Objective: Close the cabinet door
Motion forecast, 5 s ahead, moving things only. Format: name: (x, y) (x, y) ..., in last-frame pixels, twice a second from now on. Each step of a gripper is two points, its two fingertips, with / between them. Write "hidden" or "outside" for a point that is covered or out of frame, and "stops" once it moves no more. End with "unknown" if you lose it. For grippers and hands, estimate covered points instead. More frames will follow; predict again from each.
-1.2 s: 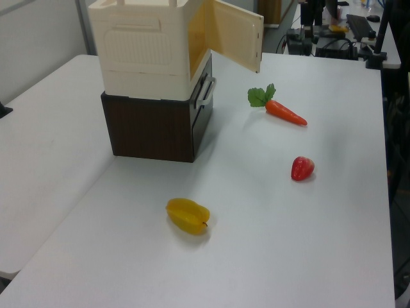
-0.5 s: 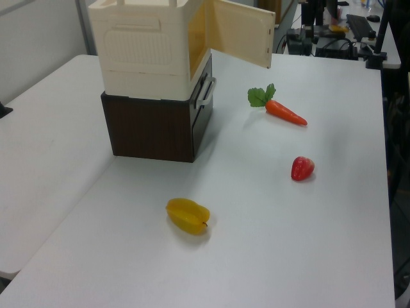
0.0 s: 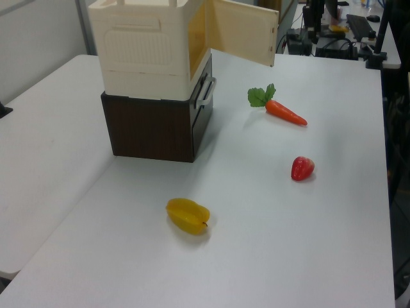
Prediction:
cream cabinet door: (243, 30) (245, 29) (244, 30) (236, 33) (224, 36) (211, 37) (200, 38) stops
gripper: (318, 32)/(313, 39) (309, 39)/(309, 39) (284, 43)/(284, 43) (267, 49)/(267, 49) (241, 58)/(241, 58) (218, 55)/(218, 55) (200, 59)/(200, 59) (197, 55)/(197, 55) (192, 51)/(192, 51) (208, 62)/(208, 62) (281, 46)/(279, 50)

